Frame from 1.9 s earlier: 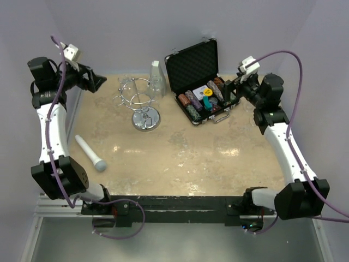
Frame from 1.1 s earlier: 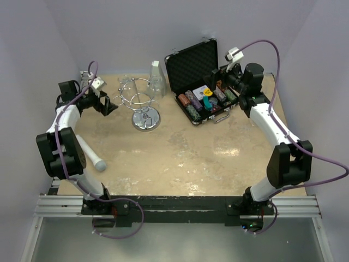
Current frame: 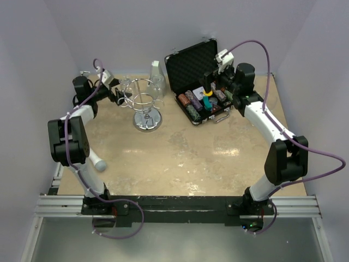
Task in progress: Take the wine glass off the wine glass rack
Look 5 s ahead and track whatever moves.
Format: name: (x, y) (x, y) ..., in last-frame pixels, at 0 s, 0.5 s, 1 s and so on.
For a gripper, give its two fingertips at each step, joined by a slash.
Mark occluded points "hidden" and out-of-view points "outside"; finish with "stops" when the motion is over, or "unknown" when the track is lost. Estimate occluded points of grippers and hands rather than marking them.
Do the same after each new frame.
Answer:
clear wine glass: (126, 86) (126, 86) (123, 84) (117, 81) (100, 77) (98, 85) (110, 109) (107, 119) (107, 128) (106, 134) (113, 126)
robot's left gripper: (123, 82)/(132, 94) (127, 83)/(133, 92) (124, 82)/(131, 91) (118, 81)/(126, 88) (101, 83)/(112, 86) (96, 86)/(104, 84) (114, 112)/(114, 104) (109, 123)/(108, 114) (113, 130)/(110, 120) (115, 136)/(111, 125) (118, 141)/(113, 125)
robot's right gripper: (200, 80)/(215, 69) (193, 83)/(208, 69) (192, 82)/(206, 69) (191, 81)/(206, 68) (190, 78)/(205, 64) (173, 84)/(185, 64) (145, 112)/(151, 87) (126, 127)/(130, 104) (119, 134)/(122, 120) (116, 128)/(117, 126) (120, 123)/(120, 122)

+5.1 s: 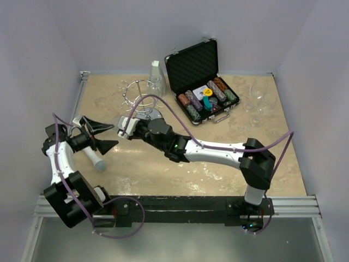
clear wine glass: (116, 122) (148, 124) (185, 138) (233, 135) (241, 119) (239, 108) stops
clear wine glass: (155, 87) (153, 87) (147, 87) stops
robot's left gripper: (118, 141)/(113, 125) (114, 135)/(111, 121) (108, 127)/(106, 114) (107, 125)/(106, 113) (106, 125)/(106, 113) (107, 127)/(107, 115) (107, 127)/(107, 115) (107, 127)/(107, 115) (102, 123)/(104, 112) (86, 100)/(95, 94) (94, 82)/(107, 89)
robot's right gripper: (126, 118)/(126, 117) (161, 118)/(161, 117) (189, 131)/(189, 131) (237, 133)/(237, 132) (243, 114)/(243, 113) (245, 102)/(245, 102) (242, 105)/(247, 101) (242, 102)/(249, 97) (243, 93)/(252, 87) (237, 66)/(257, 55) (202, 59)/(221, 47)

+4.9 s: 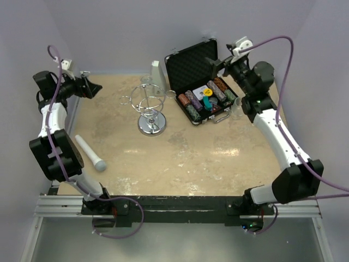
clear wine glass: (147, 87) (147, 87) (147, 87) (146, 88) (146, 88) (146, 88) (146, 88) (146, 88) (145, 86) (142, 79) (137, 77)
robot's left gripper: (89, 81)/(102, 86) (117, 86)/(126, 100) (129, 82)/(136, 97) (138, 84)/(143, 98) (143, 86)/(146, 100) (144, 85)/(147, 98) (144, 84)/(148, 97) (146, 85)/(150, 97) (145, 83)/(150, 95) (143, 76)/(148, 87) (133, 78)/(142, 86)
robot's right gripper: (207, 58)/(227, 45) (195, 60)/(212, 48) (193, 63)/(209, 51) (193, 64)/(209, 52) (192, 68)/(208, 55) (184, 72)/(199, 57) stops

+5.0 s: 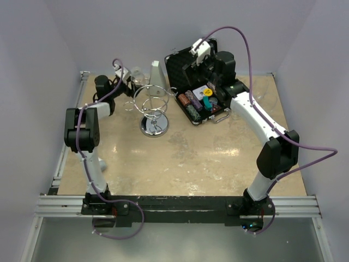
clear wine glass: (138, 77) (116, 67) (109, 59) (117, 63) (132, 86) (135, 93) (134, 93) (133, 95) (131, 96) (133, 92) (155, 73)
robot's left gripper: (135, 78)/(143, 86) (108, 72)/(121, 78) (92, 57)/(109, 63) (118, 70)/(128, 72) (131, 91)/(135, 91) (133, 99)/(135, 95) (133, 100)/(134, 95) (132, 101)/(134, 96) (132, 103)/(134, 97) (130, 101)/(133, 95) (127, 100)/(130, 94)
robot's right gripper: (183, 72)/(199, 58) (181, 64)/(198, 51) (184, 56)/(203, 42) (177, 63)/(194, 43) (146, 115)/(154, 90) (138, 112)/(147, 91) (137, 105)/(144, 91) (137, 99)/(145, 87) (140, 95)/(140, 94) (142, 93)/(142, 93) (165, 73)/(165, 72)

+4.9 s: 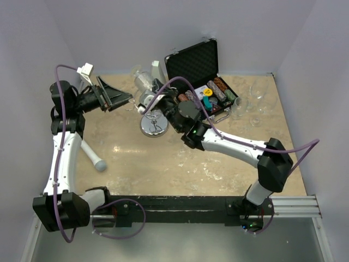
clear wine glass: (142, 79) (210, 49) (218, 78) (218, 112) (233, 126) (243, 122) stops
robot's left gripper: (128, 100)/(131, 95) (124, 96)/(129, 92) (124, 90)/(128, 86) (124, 89)/(128, 85) (124, 90)/(129, 87) (124, 94)/(129, 92) stops
robot's right gripper: (155, 79)/(155, 79) (220, 54)/(221, 53) (226, 75)/(226, 74) (218, 109)/(219, 108) (240, 128)/(241, 128) (247, 119)/(247, 118) (250, 119)/(250, 119) (250, 119)/(251, 118) (251, 119)/(252, 118) (251, 117)/(253, 114) (246, 100)/(261, 89)

